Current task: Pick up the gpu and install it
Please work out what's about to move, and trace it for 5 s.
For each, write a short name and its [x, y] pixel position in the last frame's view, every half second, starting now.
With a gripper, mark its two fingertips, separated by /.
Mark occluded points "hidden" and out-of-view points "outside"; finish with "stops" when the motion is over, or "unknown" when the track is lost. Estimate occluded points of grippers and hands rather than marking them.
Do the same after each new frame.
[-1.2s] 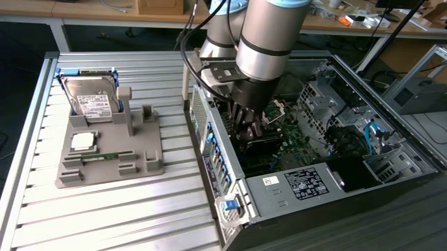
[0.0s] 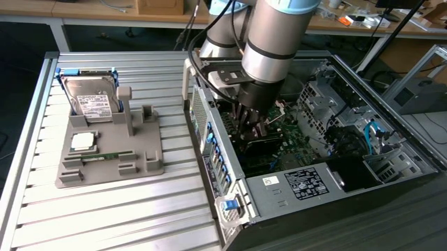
black robot gripper: [236, 139]/[237, 142] [236, 139]/[237, 142] [235, 140]/[237, 142] [235, 141]/[236, 143] [235, 141]/[236, 143] [235, 142]/[236, 144] [236, 141]/[237, 143] [237, 139]/[238, 141] [238, 137]/[239, 139] [240, 135]/[241, 137] [245, 135]/[247, 137]

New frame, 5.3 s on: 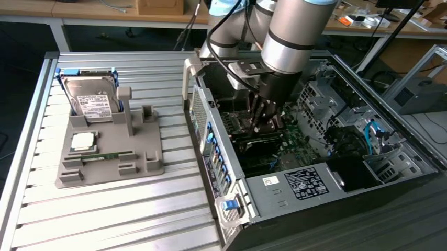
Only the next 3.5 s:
black robot gripper: [249, 135]/[250, 137] [255, 135]/[256, 137] [261, 135]/[263, 137] [266, 134]/[268, 136] [271, 134]/[272, 136] [276, 133]/[277, 135] stops

